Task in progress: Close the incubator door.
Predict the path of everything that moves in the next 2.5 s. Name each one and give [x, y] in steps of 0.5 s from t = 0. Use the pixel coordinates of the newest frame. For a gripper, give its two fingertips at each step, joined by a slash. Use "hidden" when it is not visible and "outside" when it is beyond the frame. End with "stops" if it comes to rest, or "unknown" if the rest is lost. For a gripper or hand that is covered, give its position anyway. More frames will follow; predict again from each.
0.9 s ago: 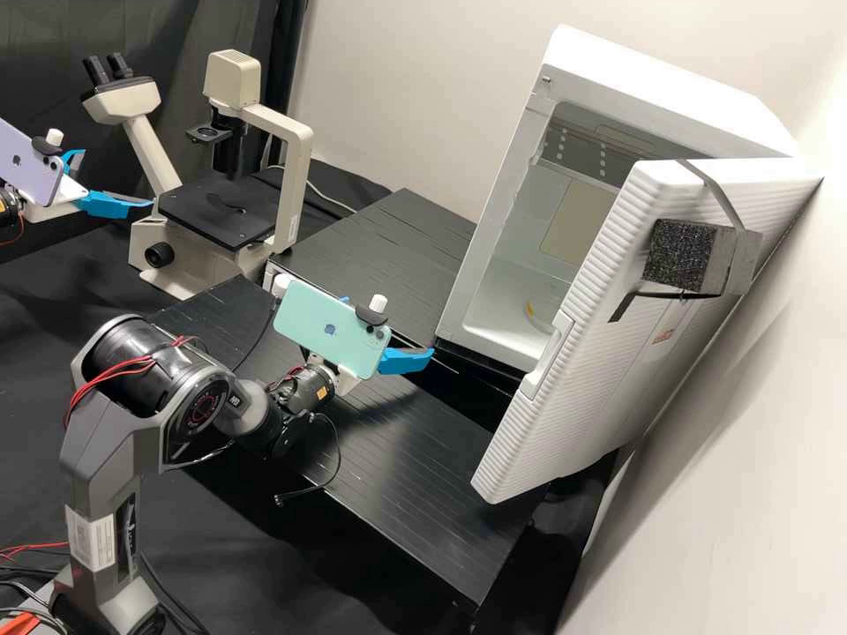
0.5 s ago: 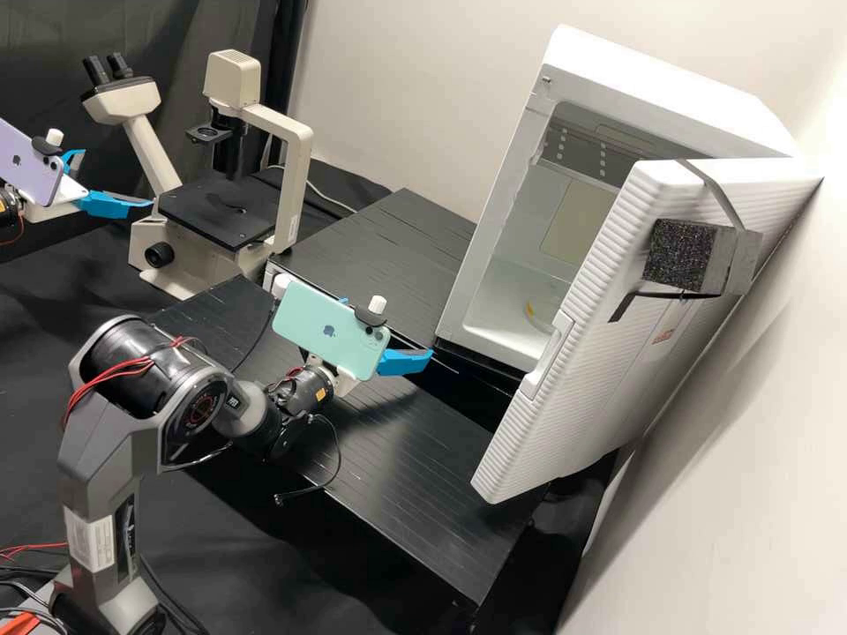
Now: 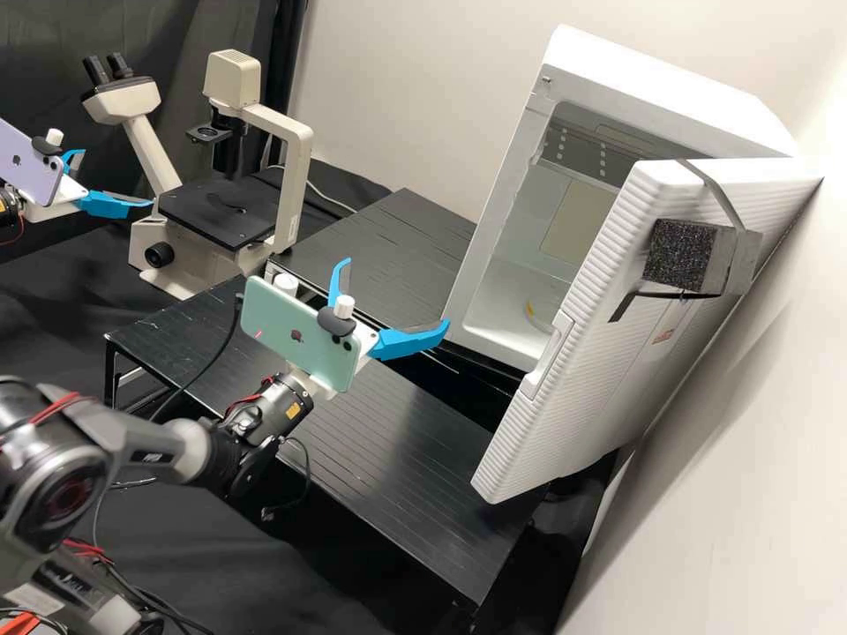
white ribbed incubator door: [638, 321] [638, 321] [636, 317] [634, 313] [630, 301] [619, 260]
right gripper: [351, 259]/[449, 320] [423, 288]/[515, 394] [445, 307]/[525, 419] [466, 325]/[536, 443] [462, 327]/[529, 441] [359, 263]/[454, 334]

